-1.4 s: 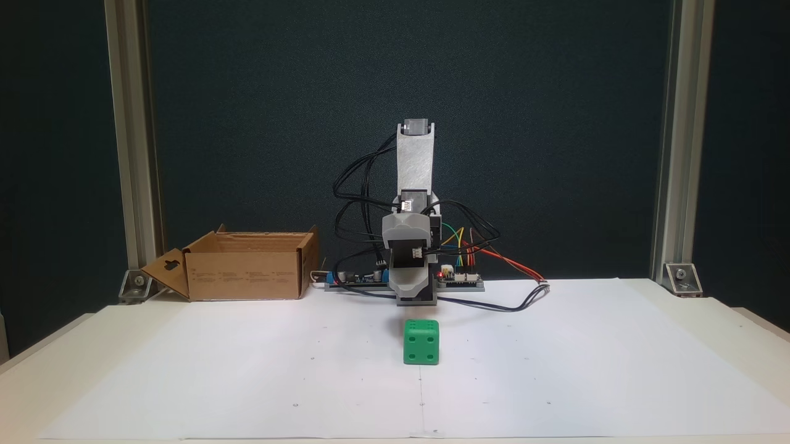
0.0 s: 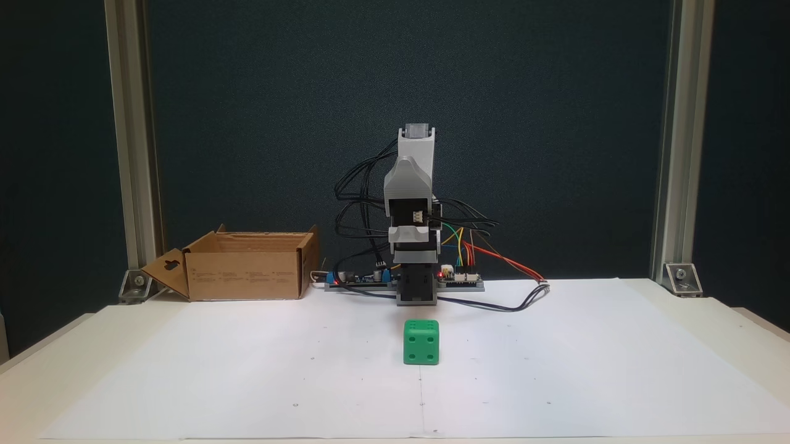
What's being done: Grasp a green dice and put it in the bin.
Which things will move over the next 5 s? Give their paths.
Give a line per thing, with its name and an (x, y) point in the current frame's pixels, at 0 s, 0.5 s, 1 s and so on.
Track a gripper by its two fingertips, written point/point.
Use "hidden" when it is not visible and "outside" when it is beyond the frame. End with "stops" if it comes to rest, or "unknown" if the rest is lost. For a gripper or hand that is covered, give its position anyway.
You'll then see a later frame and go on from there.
gripper: (409, 163)/(413, 216) (408, 165)/(412, 220) (401, 134)/(407, 193) (406, 167)/(412, 202) (413, 241)/(417, 240) (424, 244)/(425, 242) (422, 253)/(424, 249) (409, 305)/(415, 288) (410, 333)/(416, 313) (421, 336)/(424, 316) (422, 350)/(424, 330)

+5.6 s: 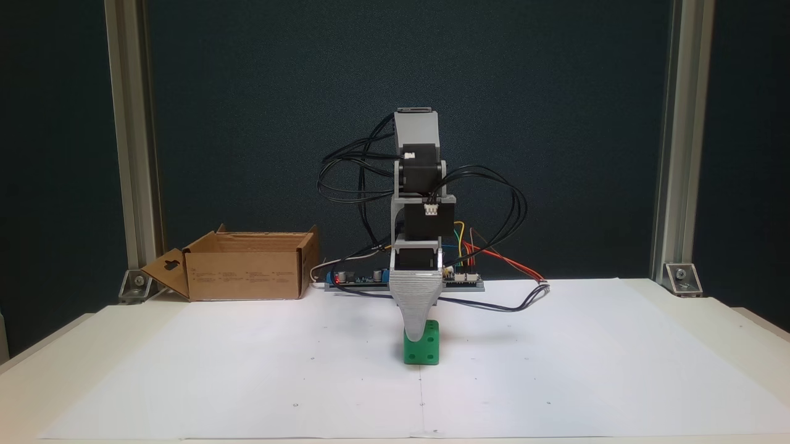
green dice: (421, 342) (421, 342) (421, 342) (421, 342) (420, 331) (413, 281) (406, 230) (358, 207) (272, 218) (241, 220) hidden
gripper: (423, 353)/(426, 335) (424, 367)/(427, 347) (424, 374)/(427, 353) (422, 378)/(425, 358) (424, 376)/(426, 363) (423, 363)/(425, 356) (419, 251)/(422, 256) (354, 215)/(366, 222) (210, 237)/(232, 241) (232, 223)/(250, 227) (238, 238)/(255, 242)

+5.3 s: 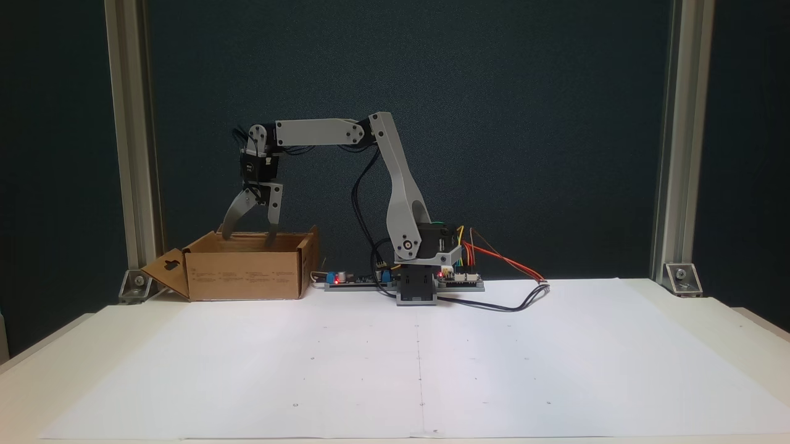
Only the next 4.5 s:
gripper: (225, 234)/(252, 240) (177, 190)/(210, 208) (282, 208)/(314, 233) (416, 194)/(419, 235) (416, 197)/(420, 247) (420, 201)/(424, 253) (421, 207)/(424, 258) (419, 201)/(423, 252) stops

